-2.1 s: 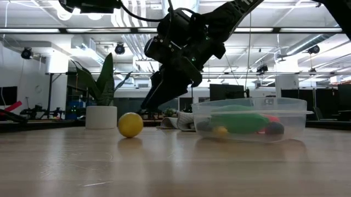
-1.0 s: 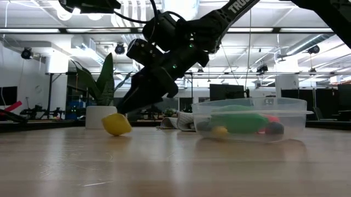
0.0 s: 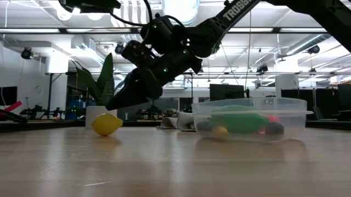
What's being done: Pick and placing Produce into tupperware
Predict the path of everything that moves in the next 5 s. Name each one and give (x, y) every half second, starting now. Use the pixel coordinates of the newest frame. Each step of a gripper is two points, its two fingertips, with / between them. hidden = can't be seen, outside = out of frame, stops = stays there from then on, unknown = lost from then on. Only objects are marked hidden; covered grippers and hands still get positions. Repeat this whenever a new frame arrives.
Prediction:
yellow lemon: (106, 124) (115, 124) (121, 124) (120, 124) (122, 124) (142, 109) (173, 84) (205, 59) (255, 82) (280, 99) (288, 121)
robot's right gripper: (108, 107)/(108, 105) (100, 115)/(103, 113) (100, 132)/(103, 129) (108, 135)/(111, 132) (110, 136)/(111, 134) (117, 131)/(118, 128) (139, 93)/(140, 93) (191, 68)/(188, 72) (250, 97)/(246, 99) (268, 111)/(260, 113) (268, 114)/(256, 117)

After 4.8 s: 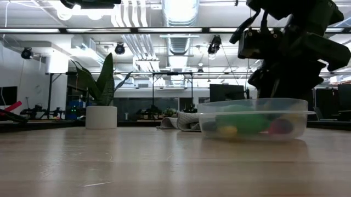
robot's left gripper: (113, 2)/outside (113, 3)/outside outside outside outside outside outside (70, 14)/(70, 14) (87, 43)/(87, 43) (87, 39)/(87, 39) (88, 38)/(88, 38)
robot's right gripper: (269, 119)/(259, 119) (254, 96)/(242, 101) outside/(190, 8) outside outside outside outside outside outside (272, 7)/(272, 7) (280, 29)/(280, 29)

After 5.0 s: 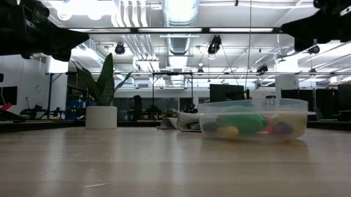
robot's left gripper: (88, 38)/(88, 38) (87, 40)/(87, 40) (82, 47)/(82, 47) stops
robot's right gripper: (280, 29)/(280, 29) (281, 45)/(281, 45) (283, 53)/(283, 53) (282, 55)/(282, 55) (282, 43)/(282, 43) (281, 45)/(281, 45) (281, 45)/(281, 45) (278, 47)/(277, 47) stops

